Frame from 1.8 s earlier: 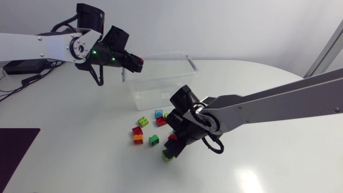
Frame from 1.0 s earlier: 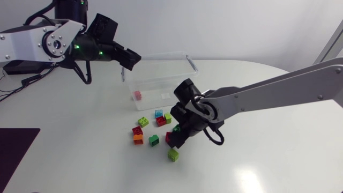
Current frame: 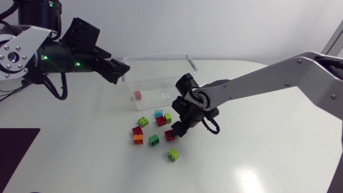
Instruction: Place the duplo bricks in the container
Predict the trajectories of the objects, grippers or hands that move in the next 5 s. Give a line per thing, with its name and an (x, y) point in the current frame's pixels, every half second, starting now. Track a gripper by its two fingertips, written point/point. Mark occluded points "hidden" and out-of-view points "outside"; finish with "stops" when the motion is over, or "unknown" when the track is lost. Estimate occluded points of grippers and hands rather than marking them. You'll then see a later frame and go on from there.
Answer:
dark green duplo brick: hidden hidden (187, 100) (185, 84) (184, 82) (184, 83) (184, 83) (184, 82) (185, 79) (184, 74) (181, 72)
orange duplo brick: (138, 139) (138, 139) (138, 139) (138, 139) (138, 140) (139, 142) (139, 143) (139, 146) (139, 150) (136, 136) (133, 104)
robot's left gripper: (112, 60)/(131, 74) (119, 103)/(130, 125) (133, 125)/(138, 146) (137, 131)/(139, 152) (137, 140)/(138, 159) (137, 141)/(138, 158) (134, 136)/(136, 157) (139, 145)/(141, 164) (141, 151)/(141, 161) (137, 135)/(139, 146) (133, 108)/(136, 118)
robot's right gripper: (177, 134)/(185, 127) (185, 119)/(191, 115) (186, 105)/(192, 100) (183, 86)/(190, 82) (183, 88)/(190, 84) (182, 88)/(189, 84) (182, 88)/(189, 84) (184, 87)/(191, 83) (184, 87)/(191, 83) (180, 68)/(187, 65) (178, 69)/(184, 67)

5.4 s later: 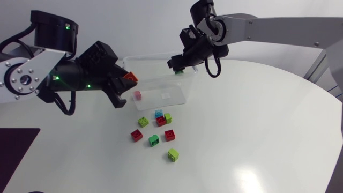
dark green duplo brick: (179, 70) (168, 89) stops
orange duplo brick: (130, 79) (139, 59) (146, 83) (147, 91) stops
lime green duplo brick: (173, 155) (173, 155) (173, 155) hidden hidden hidden hidden (183, 98) (177, 78) (177, 66) (176, 93)
red duplo brick: (137, 135) (137, 135) (137, 135) (137, 135) (137, 135) (137, 135) (137, 135) (137, 135) (137, 129) (126, 109) (127, 70)
robot's left gripper: (131, 79)/(137, 88) (137, 58)/(144, 63) (137, 60)/(150, 68) (114, 49)/(134, 62) (110, 102)/(124, 121) (123, 123)/(133, 143) (129, 134)/(137, 152) (134, 137)/(139, 147) (134, 131)/(138, 138) (125, 112)/(129, 120) (126, 73)/(132, 80)
robot's right gripper: (174, 69)/(184, 66) (178, 71)/(196, 64) (175, 129)/(192, 116) (172, 161)/(185, 145) (170, 160)/(180, 149) (173, 163)/(179, 154) (180, 147)/(185, 141) (180, 98)/(187, 94) (174, 77)/(180, 74) (174, 65)/(181, 63) (176, 66)/(186, 63)

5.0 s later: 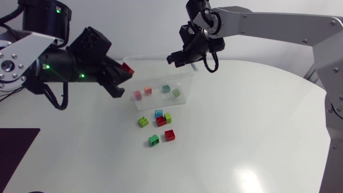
lime green duplo brick: (176, 93) (166, 92) (166, 92) (166, 92) hidden hidden hidden (166, 92) stops
red duplo brick: (127, 70) (138, 55) (144, 71) (147, 94) (151, 93) stops
red duplo brick: (170, 135) (170, 135) (170, 135) hidden hidden (173, 131) (180, 120) (187, 106) (187, 77) (184, 64) (181, 75)
dark green duplo brick: (154, 140) (154, 140) (154, 140) (154, 140) (154, 140) (154, 140) (154, 140) (154, 140) (155, 141) (155, 136) (148, 104)
robot's left gripper: (126, 73)/(132, 80) (140, 65)/(146, 70) (137, 57)/(148, 63) (114, 34)/(135, 44) (94, 58)/(117, 72) (104, 89)/(122, 109) (133, 127)/(144, 151) (145, 135)/(154, 157) (149, 139)/(156, 157) (153, 146)/(156, 153) (143, 119)/(146, 126)
robot's right gripper: (176, 66)/(186, 63) (173, 75)/(191, 68) (169, 126)/(187, 113) (163, 140)/(179, 129) (164, 144)/(179, 134) (166, 138)/(177, 132) (173, 135)/(179, 132) (182, 108)/(190, 105) (181, 79)/(189, 77) (174, 63)/(182, 62) (175, 63)/(182, 62)

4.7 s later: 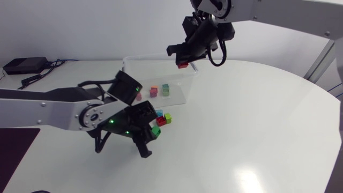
red duplo brick: (183, 64) (179, 83) (177, 92) (176, 89) hidden hidden hidden hidden hidden (176, 89) (176, 89)
dark green duplo brick: (155, 132) (143, 85) (140, 56) (148, 63) (154, 84) (159, 101) stops
lime green duplo brick: (168, 118) (168, 118) (168, 118) (168, 118) (168, 118) (168, 118) (170, 118) (175, 121) hidden hidden (195, 134)
red duplo brick: (161, 121) (161, 121) (161, 121) (161, 121) (161, 121) (161, 121) (163, 121) (168, 123) (180, 134) (188, 143) (188, 143)
robot's left gripper: (152, 136)/(154, 142) (138, 100)/(142, 106) (139, 59)/(144, 62) (142, 59)/(150, 64) (122, 44)/(142, 55) (102, 67)/(124, 81) (94, 80)/(115, 98) (108, 91)/(125, 110) (114, 97)/(130, 116) (117, 99)/(132, 119) (119, 100)/(134, 120)
robot's right gripper: (177, 64)/(184, 63) (174, 64)/(182, 63) (177, 65)/(193, 62) (177, 94)/(196, 88) (168, 124)/(184, 116) (160, 119)/(175, 112) (165, 119)/(174, 115) (172, 121)/(177, 119) (191, 135)/(196, 133) (192, 140)/(205, 133) (191, 138)/(204, 132)

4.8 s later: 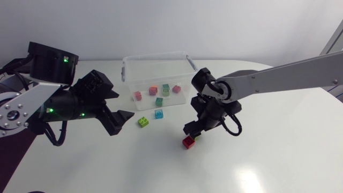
lime green duplo brick: (195, 136) (195, 130) (193, 117) (187, 93) (181, 69) (180, 85) (179, 95) stops
lime green duplo brick: (143, 122) (143, 122) (143, 121) (142, 120) (141, 118) (136, 82) hidden hidden (143, 103) (143, 103) hidden
robot's left gripper: (119, 100)/(134, 120) (121, 103)/(136, 123) (131, 122)/(142, 140) (140, 118)/(151, 133) (142, 124)/(145, 130) (134, 85)/(139, 92) (143, 59)/(149, 64) (140, 61)/(154, 71) (130, 59)/(148, 71) (140, 96)/(156, 108) (144, 109)/(160, 120)
robot's right gripper: (192, 138)/(206, 131) (193, 137)/(200, 134) (190, 111)/(195, 109) (184, 77)/(189, 76) (177, 62)/(182, 61) (174, 64)/(186, 63) (186, 86)/(201, 82) (183, 134)/(196, 125) (183, 146)/(195, 137) (187, 149)/(193, 144) (194, 146)/(200, 141)

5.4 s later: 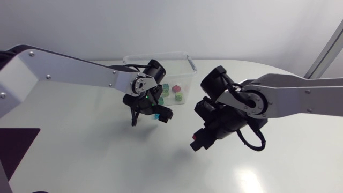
red duplo brick: (197, 138) (199, 138) (199, 139) (199, 139) (202, 130) (196, 110) (188, 89) (181, 68) hidden (171, 90) (171, 90)
translucent blue duplo brick: (159, 115) hidden (159, 115) hidden hidden hidden hidden (144, 86) (149, 94) stops
robot's left gripper: (146, 116)/(164, 123) (147, 117)/(165, 123) (148, 115)/(166, 119) (153, 117)/(162, 118) (150, 117)/(156, 118) (146, 88)/(154, 89) (141, 60)/(149, 61) (138, 67)/(148, 69) (117, 37)/(139, 40) (88, 44)/(112, 50) (56, 51)/(86, 60)
robot's right gripper: (198, 144)/(205, 139) (200, 144)/(206, 139) (200, 145)/(207, 140) (200, 145)/(207, 140) (202, 143)/(208, 138) (191, 87)/(199, 85) (180, 74)/(187, 72) (179, 65)/(185, 64) (174, 64)/(185, 61) (187, 61)/(206, 57) (230, 64)/(255, 59)

